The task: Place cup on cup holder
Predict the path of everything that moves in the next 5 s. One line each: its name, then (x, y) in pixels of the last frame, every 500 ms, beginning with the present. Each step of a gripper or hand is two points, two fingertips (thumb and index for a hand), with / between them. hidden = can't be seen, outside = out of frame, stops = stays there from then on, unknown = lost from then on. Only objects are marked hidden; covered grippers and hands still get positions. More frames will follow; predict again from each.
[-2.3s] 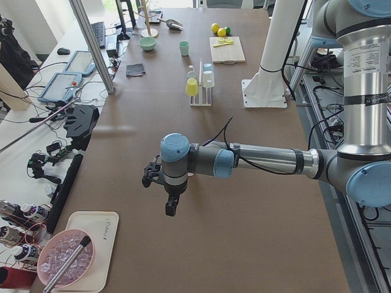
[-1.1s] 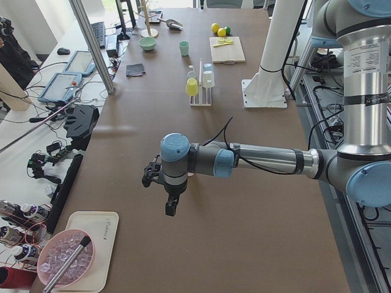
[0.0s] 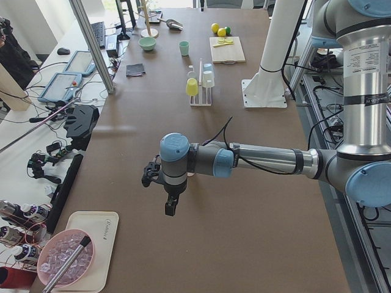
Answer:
robot's left gripper: (172, 213)/(179, 193) (171, 213)/(178, 192) (170, 211)/(177, 191) (170, 211)/(177, 191) (169, 211)/(177, 190) (170, 210)/(177, 190) (161, 194)/(168, 175) (151, 173)/(159, 156) (148, 170)/(157, 153) (147, 163)/(156, 147) (142, 156)/(152, 141)
robot's right gripper: (202, 12)/(202, 7) (195, 15)/(194, 10) (185, 22)/(183, 17) (182, 34)/(179, 28) (180, 42)/(176, 36) (182, 49)/(177, 42) (182, 50)/(174, 44) (182, 52)/(173, 47) (187, 53)/(177, 50) stops

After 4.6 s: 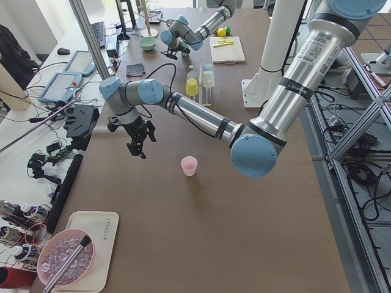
robot's left gripper: (145, 159)/(155, 144) (143, 156)/(153, 141) (157, 160)/(163, 144) (167, 160)/(173, 145) (173, 162)/(179, 147) (176, 167)/(183, 154) (178, 169)/(185, 156) (179, 172)/(186, 158) (179, 174)/(186, 160) (182, 173)/(189, 160) (184, 173)/(192, 160)

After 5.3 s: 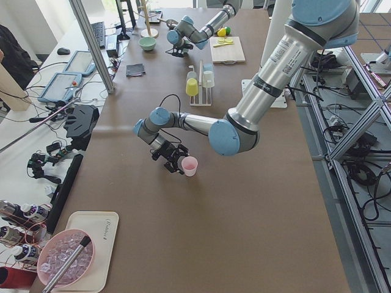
pink cup: (189, 166) (189, 166) (189, 166) (188, 166) (185, 164) (182, 162) (176, 158) (163, 151) (158, 141) (158, 128) (158, 116)
green cup: (184, 48) (184, 48) (184, 48) (184, 47) (182, 42) (181, 37) (179, 33) (179, 34) (181, 38) (184, 43) (186, 48)
robot's left gripper: (184, 174)/(192, 161) (184, 176)/(192, 163) (185, 177)/(193, 164) (186, 177)/(193, 164) (188, 176)/(194, 166) (187, 173)/(193, 164) (175, 167)/(182, 157) (157, 157)/(167, 148) (142, 160)/(154, 153) (132, 147)/(143, 141) (144, 120)/(154, 115)
robot's right gripper: (191, 49)/(181, 47) (191, 49)/(182, 47) (190, 49)/(183, 47) (189, 47)/(182, 46) (187, 43)/(179, 42) (186, 39)/(177, 38) (184, 37)/(176, 35) (184, 39)/(176, 37) (184, 40)/(176, 38) (184, 37)/(176, 35) (186, 47)/(178, 46)

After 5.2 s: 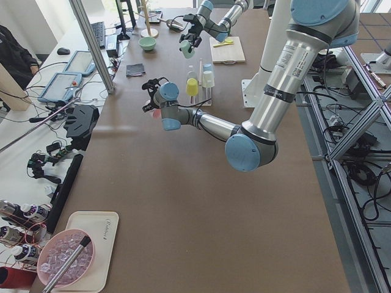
pink cup: (158, 112) (168, 89) (178, 67) (190, 60) (202, 57) (205, 63) (206, 66) (207, 68) (207, 70) (207, 71) (208, 78)
green cup: (187, 49) (188, 51) (189, 53) (189, 54) (189, 54) (188, 55) (189, 57) (191, 60) (192, 62) (192, 62) (192, 66)
person's hand: (37, 69)/(34, 73) (34, 64)/(32, 69) (31, 59)/(30, 65) (33, 61)/(32, 68) (36, 64)/(35, 72) outside outside outside outside outside outside
robot's left gripper: (146, 111)/(156, 106) (150, 86)/(160, 81) (170, 67)/(180, 62) (188, 60)/(197, 53) (196, 59)/(205, 53) (199, 65)/(208, 59) (200, 68)/(210, 63) (201, 69)/(210, 64) (201, 71)/(210, 66) stops
robot's right gripper: (187, 52)/(179, 50) (189, 56)/(181, 55) (190, 57)/(182, 56) (190, 57)/(182, 56) (190, 57)/(182, 56) (189, 58)/(181, 56) (189, 60)/(181, 59) (191, 63)/(183, 62) (193, 66)/(185, 64) stops

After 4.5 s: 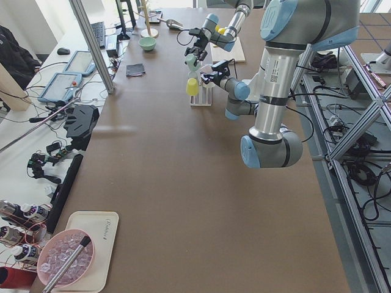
pink cup: (207, 71) (208, 78) (208, 85) stops
robot's left gripper: (201, 73)/(209, 68) (201, 73)/(209, 68) (200, 74)/(212, 67) (198, 67)/(211, 60) (187, 61)/(200, 55) (163, 72)/(176, 66) (129, 104)/(142, 96) (127, 129)/(139, 120) (140, 146)/(150, 135) (146, 177)/(153, 162) (156, 202)/(160, 182)
robot's right gripper: (193, 66)/(185, 64) (194, 66)/(185, 64) (195, 65)/(184, 62) (195, 64)/(184, 62) (199, 59)/(188, 56) (200, 51)/(191, 47) (196, 44)/(189, 40) (197, 32)/(194, 27) (197, 21)/(197, 16) (202, 15)/(204, 9) (200, 13)/(202, 7)

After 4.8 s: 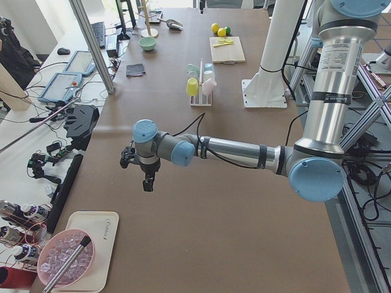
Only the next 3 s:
robot's left gripper: (151, 190)/(156, 172) (163, 211)/(165, 190) (174, 221)/(174, 199) (177, 219)/(178, 197) (181, 227)/(181, 205) (173, 227)/(175, 204) (169, 222)/(172, 200)

